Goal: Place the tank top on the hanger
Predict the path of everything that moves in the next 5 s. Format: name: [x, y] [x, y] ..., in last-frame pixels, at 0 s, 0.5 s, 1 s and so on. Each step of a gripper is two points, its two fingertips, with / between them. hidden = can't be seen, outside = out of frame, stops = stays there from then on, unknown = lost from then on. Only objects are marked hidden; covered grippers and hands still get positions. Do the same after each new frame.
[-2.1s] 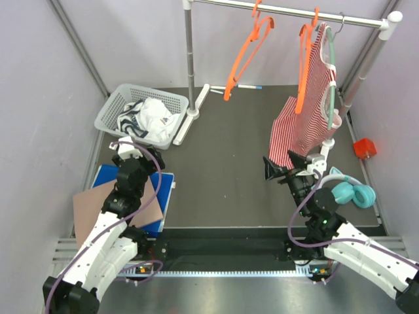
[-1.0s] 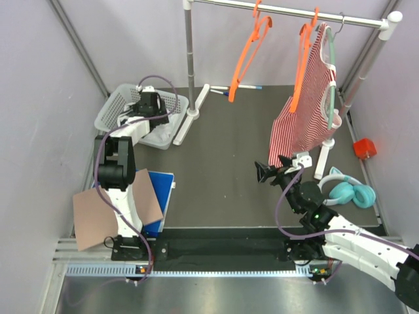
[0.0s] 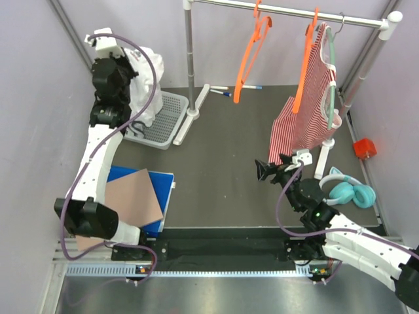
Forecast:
white tank top with navy trim: [141, 90] [155, 86] [182, 104] [199, 168] [228, 177] [228, 179] [228, 179] [228, 179] [225, 173] [220, 166] [220, 160]
robot's left gripper: [122, 55]/[122, 55] [145, 35]/[145, 35] [149, 67]/[149, 67] [205, 155]/[205, 155] [261, 161]/[263, 164] [205, 151]/[228, 160] [167, 180]/[189, 178] [176, 183]/[191, 182] [187, 169]/[187, 169] [190, 156]/[190, 156] [232, 170]/[232, 170]
robot's right gripper: [256, 159]/[279, 154] [255, 158]/[278, 153] [257, 159]/[279, 155] [256, 161]/[278, 158] [264, 162]/[286, 161] [254, 170]/[276, 167] [236, 180]/[257, 174] [249, 177]/[272, 176] [257, 180]/[274, 182] [248, 141]/[249, 141] [239, 139]/[260, 139]

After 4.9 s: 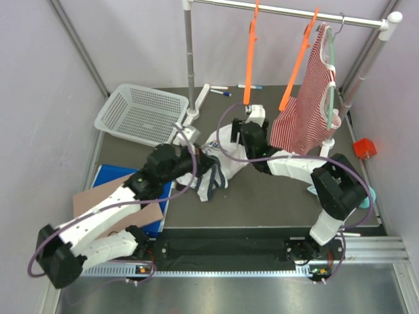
white tank top with navy trim: [217, 160] [230, 161] [232, 160] [232, 160] [232, 160] [231, 160] [229, 162] stops
robot's left gripper: [217, 160]/[217, 160] [248, 158]/[248, 158] [248, 144]/[266, 154] [188, 163]/[209, 168] [182, 175]/[199, 177] [189, 152]/[189, 152] [173, 164]/[189, 163] [172, 156]/[194, 157] [171, 160]/[193, 162] stops
robot's right gripper: [236, 129]/[254, 129] [255, 167]/[275, 169] [255, 176]/[272, 177] [240, 189]/[256, 186] [235, 184]/[250, 182] [240, 164]/[240, 164] [252, 167]/[254, 167] [237, 173]/[254, 164] [244, 124]/[265, 113] [274, 69]/[303, 69] [260, 60]/[288, 55]

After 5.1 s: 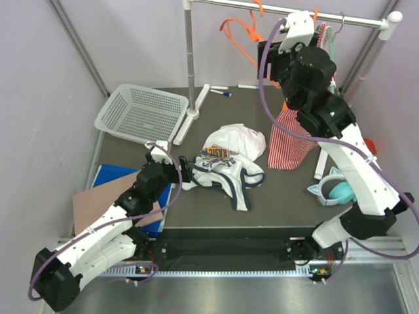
orange plastic hanger: [255, 48] [258, 46] [255, 46] [252, 40] [250, 39] [248, 71] [233, 106] [243, 130] [243, 136] [241, 146] [241, 151]
robot's left gripper: [171, 162]/[192, 164] [171, 162]/[192, 164] [171, 162]/[192, 165] [171, 162]/[192, 165] [171, 162]/[192, 165] [171, 163]/[192, 165] [174, 162]/[195, 165] [174, 170]/[192, 171] [178, 172]/[189, 172] [180, 167]/[180, 167] [183, 170]/[190, 169]
robot's right gripper: [262, 54]/[291, 48] [257, 58]/[283, 49] [259, 74]/[271, 69] [266, 68]/[269, 67] [260, 61]/[263, 60] [257, 81]/[260, 81] [252, 129]/[254, 128] [261, 154]/[263, 152] [263, 159]/[265, 157] [264, 171]/[266, 169] [264, 175]/[266, 173]

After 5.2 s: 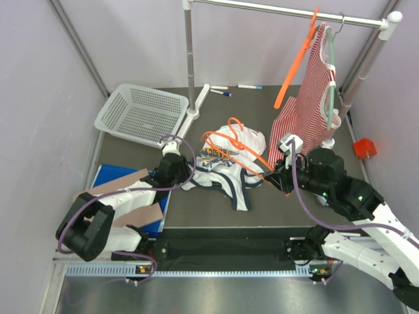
orange plastic hanger: [242, 152] [237, 160] [230, 169] [222, 170] [213, 165] [211, 160] [207, 159] [202, 159] [197, 159] [190, 161] [186, 161]
robot's left gripper: [183, 172]/[190, 171] [185, 171]/[185, 171] [180, 159]/[180, 159] [182, 155]/[182, 155] [196, 149]/[196, 149] [182, 143]/[198, 151] [189, 136]/[205, 144] [199, 139]/[209, 145] [201, 141]/[201, 141] [190, 142]/[191, 142] [186, 143]/[186, 143]
robot's right gripper: [265, 176]/[266, 174] [263, 180]/[264, 178] [257, 187]/[258, 185] [246, 189]/[248, 187] [236, 185]/[237, 184] [233, 180]/[234, 178] [229, 180]/[231, 179] [225, 180]/[226, 179] [220, 180]/[225, 174] [229, 176]/[242, 165] [222, 209]/[233, 200]

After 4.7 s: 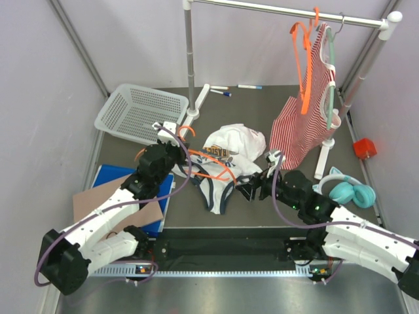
orange plastic hanger: [187, 161] [186, 161] [186, 161] [185, 161] [183, 161] [178, 163] [178, 164] [181, 165] [184, 163] [186, 163] [191, 164]
robot's left gripper: [187, 142]/[187, 142] [186, 143]/[186, 143] [185, 144]/[186, 144] [185, 144]/[185, 144] [181, 144]/[182, 144] [175, 146]/[176, 146] [176, 146]/[176, 146] [180, 147]/[180, 148] [182, 146]/[182, 146] [186, 145]/[187, 145] [191, 147]/[191, 147]
robot's right gripper: [236, 186]/[248, 178] [215, 211]/[226, 205] [211, 205]/[222, 200] [214, 206]/[220, 203] [224, 205]/[224, 204] [251, 176]/[251, 176] [251, 179]/[251, 179] [241, 169]/[241, 169] [214, 165]/[214, 165] [201, 159]/[201, 159] [199, 155]/[203, 153]

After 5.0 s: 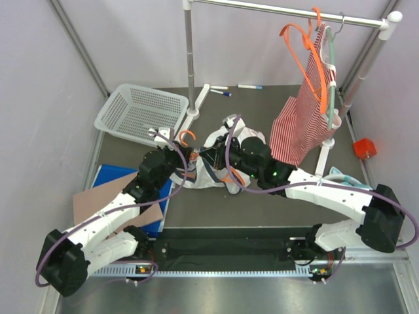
white tank top with navy trim: [222, 161] [222, 161] [222, 161] [222, 162] [223, 164] [225, 165] [225, 167] stops
orange plastic hanger: [191, 164] [191, 165] [195, 169] [203, 171] [215, 173] [224, 172] [224, 175] [225, 176] [227, 177] stops
robot's left gripper: [191, 147]/[191, 147] [190, 148]/[191, 148] [198, 153]/[199, 153] [190, 151]/[208, 161] [192, 145]/[209, 162] [203, 155]/[212, 178] [205, 166]/[211, 182] [208, 173]/[211, 184] [210, 175]/[213, 187] [211, 181]/[212, 186] [210, 178]/[211, 180]
robot's right gripper: [200, 153]/[202, 152] [208, 162]/[224, 148] [204, 174]/[212, 161] [211, 170]/[212, 168] [227, 171]/[227, 169] [240, 165]/[240, 163] [239, 167]/[239, 164] [239, 167]/[239, 164] [240, 167]/[240, 164] [242, 167]/[242, 164] [241, 165]/[241, 155]

